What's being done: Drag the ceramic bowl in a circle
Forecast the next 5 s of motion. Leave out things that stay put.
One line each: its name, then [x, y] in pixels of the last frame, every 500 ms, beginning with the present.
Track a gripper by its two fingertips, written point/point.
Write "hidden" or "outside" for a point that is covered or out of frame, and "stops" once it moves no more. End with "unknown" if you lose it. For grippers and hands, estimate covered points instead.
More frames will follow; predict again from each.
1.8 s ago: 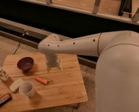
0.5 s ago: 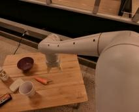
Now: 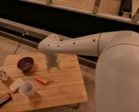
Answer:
dark purple ceramic bowl: [26, 64] [26, 64] [26, 64] [26, 64] [26, 64] [26, 64] [26, 64] [26, 64] [22, 68] [25, 68] [31, 63]
robot's right gripper: [49, 73]/[63, 72] [49, 73]/[63, 72] [49, 73]/[63, 72] [40, 70]/[53, 66] [29, 64]/[41, 60] [25, 64]/[37, 60] [26, 68]/[37, 63] [29, 70]/[36, 67] [30, 66]/[31, 66] [35, 67]/[35, 67] [41, 61]/[41, 60]

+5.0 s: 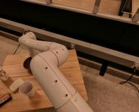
dark purple ceramic bowl: [31, 63] [41, 60] [44, 67] [45, 76] [34, 76] [25, 76] [20, 71] [24, 64] [37, 60] hidden hidden
orange toy carrot: hidden [42, 81] [42, 81] [41, 85] [37, 89] [35, 91] hidden hidden [35, 91] stops
white plastic cup: [27, 89] [27, 89] [27, 89] [27, 89] [25, 90] [24, 91] stops
white rectangular sponge: [16, 85] [16, 85] [16, 85] [16, 85] [16, 85] [15, 85] [14, 86] stops
robot's right gripper: [41, 61]/[41, 60] [52, 61]/[53, 61] [57, 64]/[58, 64] [51, 72]/[51, 72] [41, 74]/[41, 74] [30, 69]/[31, 68] [26, 65]/[27, 65] [30, 59]/[31, 59] [45, 55]/[46, 54] [57, 54]/[58, 54] [57, 62]/[58, 62]

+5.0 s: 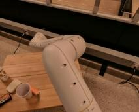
dark purple ceramic bowl: hidden [45, 75] [31, 78] [29, 73] [26, 68] [24, 63] [35, 61] hidden hidden hidden [24, 82]
white plastic cup: [24, 91] [24, 91] [24, 91] [24, 91] [24, 91] [24, 91] [24, 91] [24, 91] [24, 91] [23, 92] [22, 93]
robot's right gripper: [57, 62]/[58, 62] [47, 69]/[48, 69] [36, 72]/[36, 71] [28, 70]/[29, 69] [26, 62]/[27, 61] [30, 59]/[31, 59] [43, 57]/[44, 56] [56, 55]/[56, 54] [49, 64]/[49, 63] [37, 72]/[38, 71] [26, 75]/[26, 74]

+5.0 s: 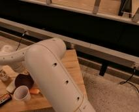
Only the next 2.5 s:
dark purple ceramic bowl: [24, 82] [21, 77] hidden hidden hidden hidden
robot's right gripper: [26, 75]/[26, 74] [26, 68]/[26, 67] [28, 62]/[29, 61] [38, 60]/[38, 60] [42, 60]/[44, 58] [42, 60]/[44, 58]

